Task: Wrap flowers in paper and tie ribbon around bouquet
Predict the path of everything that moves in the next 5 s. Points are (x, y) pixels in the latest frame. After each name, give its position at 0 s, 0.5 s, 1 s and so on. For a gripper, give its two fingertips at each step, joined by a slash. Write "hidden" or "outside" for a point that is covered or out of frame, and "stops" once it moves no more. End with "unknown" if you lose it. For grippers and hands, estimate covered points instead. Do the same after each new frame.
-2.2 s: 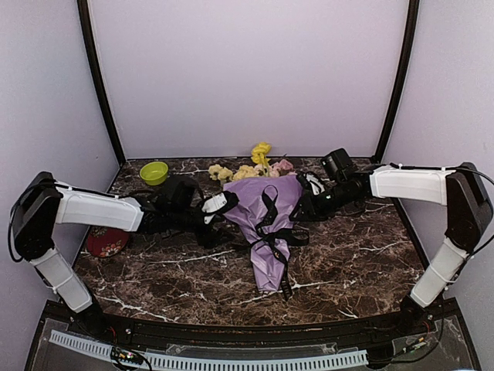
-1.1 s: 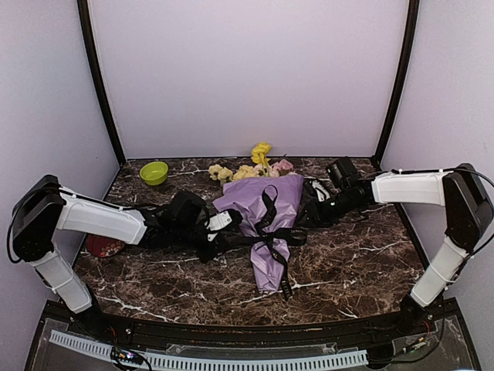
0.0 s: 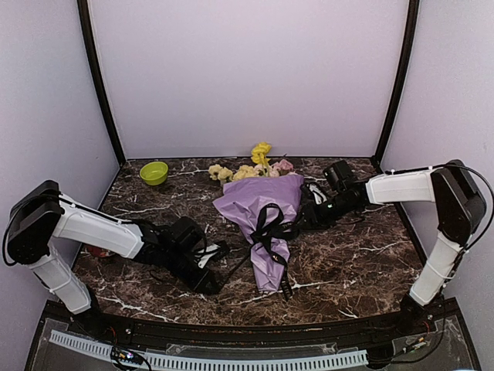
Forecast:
black ribbon: (268, 243) (267, 245) (265, 247) (264, 249) stops
robot's left gripper: (216, 293)/(216, 293) (219, 308)/(220, 308) (218, 291)/(229, 305) (246, 223)/(260, 235) (264, 202)/(278, 215) (269, 214)/(275, 221) (276, 211)/(276, 211) (248, 213)/(248, 213) (216, 248)/(217, 248) (209, 254)/(209, 254) (206, 256)/(206, 256)
robot's right gripper: (294, 226)/(302, 227) (287, 224)/(299, 229) (288, 225)/(299, 231) (293, 230)/(296, 232) (295, 234)/(296, 235) (295, 233)/(296, 234) (295, 234)/(296, 234) (299, 238)/(299, 238) (303, 243)/(303, 243) (311, 247)/(311, 247) (316, 254)/(316, 254)

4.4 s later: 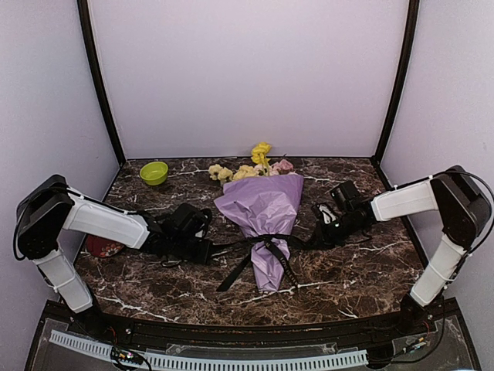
robot's right gripper: (308, 246)/(308, 246) (315, 253)/(315, 253) (316, 255)/(316, 255) (302, 240)/(315, 240) (291, 264)/(299, 263) (295, 273)/(295, 273) (290, 277)/(297, 276) (290, 282)/(291, 282) (302, 308)/(302, 308) (296, 278)/(307, 276) (298, 231)/(312, 233)

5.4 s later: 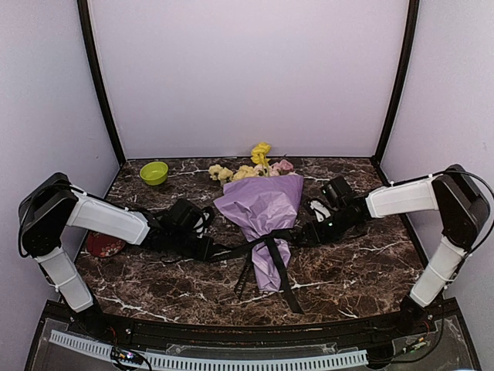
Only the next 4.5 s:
robot's left gripper: (212, 253)/(213, 253) (212, 253)/(213, 253) (212, 253)/(213, 253) (212, 253)/(213, 253) (207, 241)/(207, 241) (208, 235)/(208, 236) (209, 235)/(209, 235) (208, 236)/(209, 236) (199, 234)/(212, 239) (155, 200)/(179, 200)
robot's right gripper: (298, 244)/(313, 241) (294, 247)/(309, 241) (296, 250)/(311, 243) (290, 243)/(302, 237) (300, 247)/(300, 247) (306, 267)/(306, 267) (307, 277)/(307, 277) (307, 279)/(307, 279) (304, 256)/(325, 252) (362, 180)/(383, 190)

